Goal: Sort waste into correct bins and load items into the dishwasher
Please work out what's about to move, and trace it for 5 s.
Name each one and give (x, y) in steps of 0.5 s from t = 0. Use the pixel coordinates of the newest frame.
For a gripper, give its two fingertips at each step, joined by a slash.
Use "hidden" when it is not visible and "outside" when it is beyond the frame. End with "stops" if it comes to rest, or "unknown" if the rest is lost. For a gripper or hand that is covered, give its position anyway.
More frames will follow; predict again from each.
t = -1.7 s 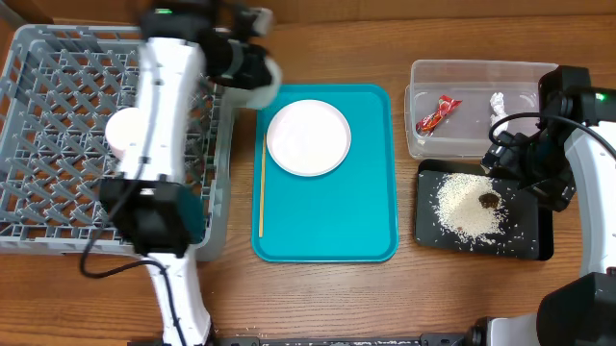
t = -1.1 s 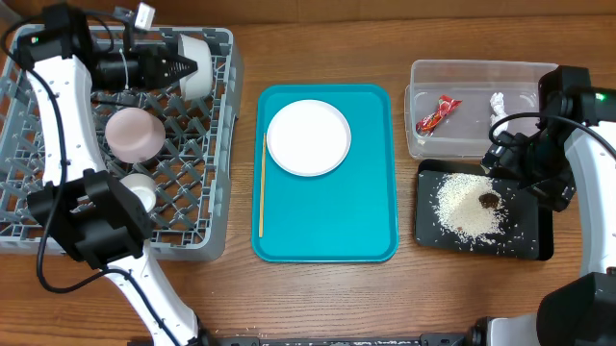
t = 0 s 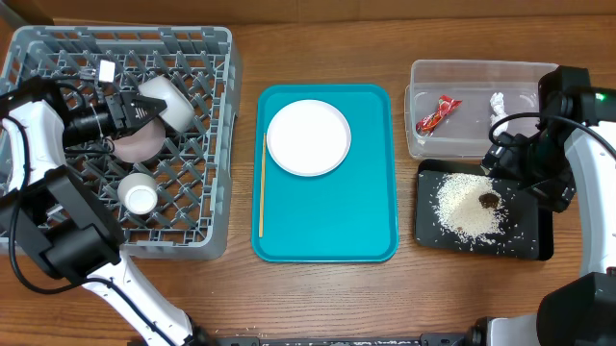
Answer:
white bowl: (167, 104) (164, 116) (160, 129) (159, 134) (159, 134) (159, 134) (159, 134) (159, 134) hidden hidden (159, 134)
wooden chopstick: (262, 185) (262, 185) (262, 185) (262, 185) (262, 185) (262, 185) (273, 185) (266, 188) (224, 143) (211, 129) hidden
robot's left gripper: (162, 108)/(166, 103) (145, 115)/(160, 100) (138, 104)/(180, 92) (228, 139)/(279, 132) (254, 191)/(299, 181) (260, 205)/(298, 200) (276, 211)/(279, 210) (269, 214)/(269, 214) (229, 161)/(230, 161) (205, 154)/(210, 154) (221, 125)/(251, 126)

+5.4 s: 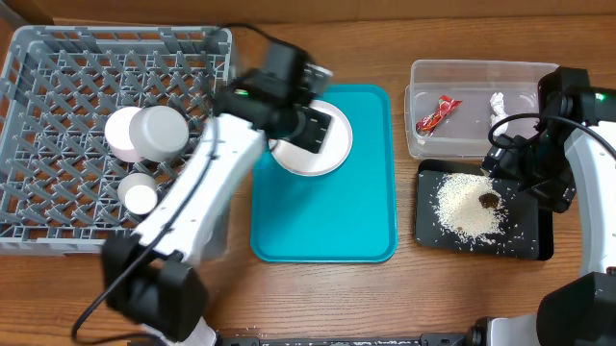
pale pink plate: (311, 137) (311, 137) (307, 140) (296, 148) (264, 121) (229, 93) (217, 102) (212, 123) stops
robot's left gripper: (295, 120)/(327, 134) (320, 153)/(343, 167) (326, 171)/(327, 171) (329, 164)/(329, 164) (304, 105)/(305, 105) (237, 80)/(237, 80) (230, 92)/(230, 92) (203, 111)/(233, 108) (145, 110)/(198, 103) (153, 148)/(208, 142) (161, 180)/(217, 177)
robot's right gripper: (488, 178)/(539, 204) (488, 178)/(539, 204) (488, 179)/(539, 205) (488, 179)/(539, 206) (488, 180)/(539, 206) (488, 180)/(539, 206) (488, 180)/(539, 207) (488, 180)/(539, 206) (447, 141)/(493, 157) (434, 140)/(481, 150) (456, 150)/(505, 160)

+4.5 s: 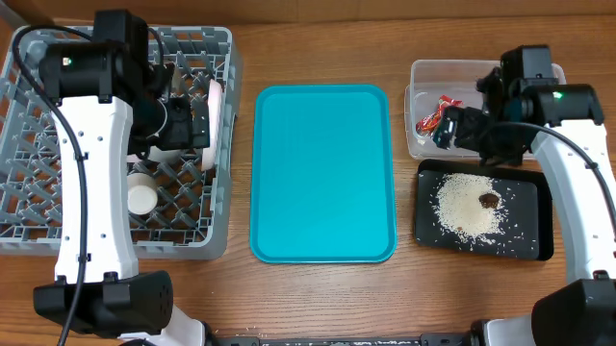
robot's left gripper: (154, 150)/(209, 143) (159, 182)/(216, 180) (156, 226)/(215, 226) (157, 230)/(215, 230) (157, 230)/(215, 230) (157, 230)/(215, 230) (157, 230)/(215, 230) (157, 230)/(215, 230) (157, 230)/(215, 230) (158, 219)/(216, 219) (187, 208)/(236, 210)
robot's right gripper: (436, 142)/(483, 153) (457, 154)/(507, 163) (474, 176)/(529, 187) (469, 175)/(522, 186) (472, 168)/(525, 176) (465, 175)/(521, 171) (462, 187)/(517, 183) (450, 196)/(500, 194) stops

